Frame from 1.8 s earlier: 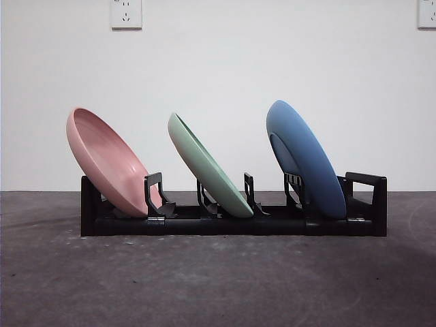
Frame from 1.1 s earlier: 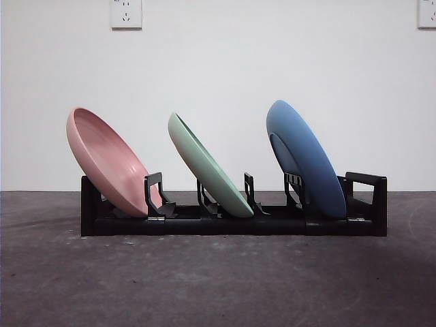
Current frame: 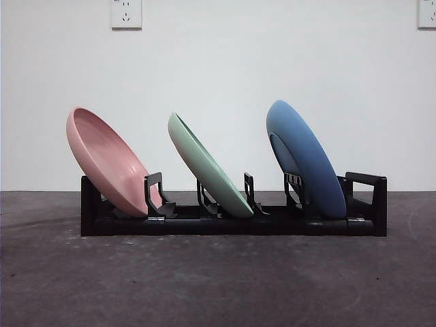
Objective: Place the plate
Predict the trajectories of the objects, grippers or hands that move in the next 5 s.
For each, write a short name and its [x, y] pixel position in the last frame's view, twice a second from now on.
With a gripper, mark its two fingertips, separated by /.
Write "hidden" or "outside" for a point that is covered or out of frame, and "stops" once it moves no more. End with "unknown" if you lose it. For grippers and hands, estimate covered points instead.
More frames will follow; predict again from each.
blue plate: [306, 159] [306, 159] [306, 159] [306, 159] [305, 158] [296, 132] [302, 50] [340, 15] [257, 121] [229, 195] [220, 253]
right gripper: outside [397, 37]/[435, 44] [333, 56]/[365, 70] [276, 88]/[304, 101] [268, 109]/[282, 111] [264, 83]/[271, 80] outside outside [189, 138]/[197, 129] [186, 205]/[195, 186] [188, 269]/[200, 240]

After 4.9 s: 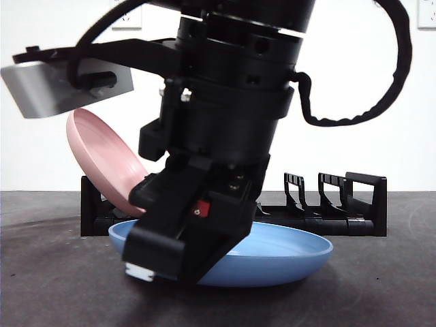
blue plate: [221, 252] [218, 258] [215, 263] stops
pink plate: [114, 162] [114, 162] [114, 162] [114, 162] [114, 162] [112, 160] [107, 139] [86, 108] [84, 100] [51, 113] [54, 126]
left gripper: outside outside outside [51, 37]/[90, 30] [64, 105]/[95, 104] [71, 117]/[82, 118] [72, 94]/[77, 95] [54, 63]/[57, 64] [46, 55]/[49, 57] outside outside
right gripper: [183, 283]/[193, 252] [228, 168]/[246, 152] [287, 72]/[311, 70] [395, 103]/[421, 98] [391, 103]/[418, 99] [391, 103]/[418, 99] [391, 103]/[419, 100] [393, 105]/[421, 102] [394, 106]/[422, 102] stops

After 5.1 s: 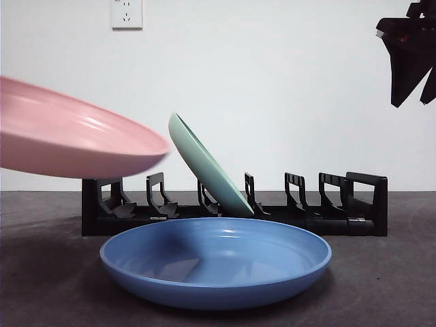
pink plate: [56, 127] [99, 165] [146, 201] [194, 228] [206, 247] [213, 248] stops
green plate: [208, 166] [208, 166] [208, 166] [208, 166] [208, 166] [208, 166] [208, 166] [208, 166] [208, 166] [207, 165] [207, 117]
left gripper: outside outside [37, 199]/[48, 190] [83, 226]/[101, 219] [81, 241]/[117, 219] [35, 170]/[78, 139] outside outside outside outside outside
right gripper: [396, 107]/[424, 104] [397, 108]/[425, 105] [397, 108]/[426, 106] [397, 108]/[426, 106] [397, 108]/[426, 106] [369, 100]/[397, 103] [271, 68]/[298, 83] [194, 76]/[220, 94] [157, 107]/[184, 123] [159, 118]/[176, 121] [168, 70]/[175, 68]

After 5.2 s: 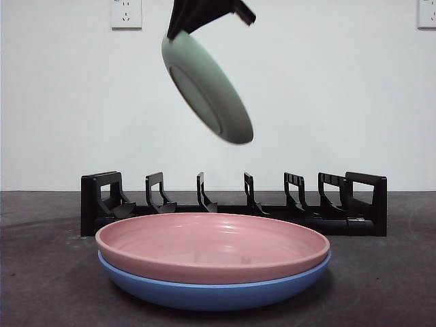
green plate: [207, 88] [215, 8] hidden [226, 48] [265, 170] [190, 213] [216, 213] [215, 236] stops
left gripper: outside outside outside outside outside outside outside outside [11, 46]/[40, 18] [2, 46]/[30, 17] [0, 46]/[26, 16]
right gripper: [170, 40]/[176, 37] outside outside [189, 3]/[197, 0] [255, 153]/[263, 136] [187, 221]/[194, 203] [212, 217]/[217, 202] [190, 209]/[208, 195] [343, 70]/[363, 68] [388, 53]/[396, 50] [387, 46]/[393, 43]

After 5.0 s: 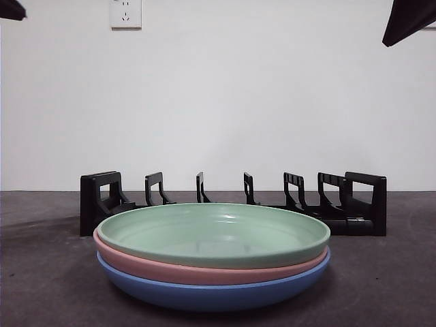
right gripper: [387, 46]/[393, 43] [382, 41]/[388, 37] [382, 35]/[389, 31] [405, 20]/[411, 18] outside outside outside outside outside outside outside

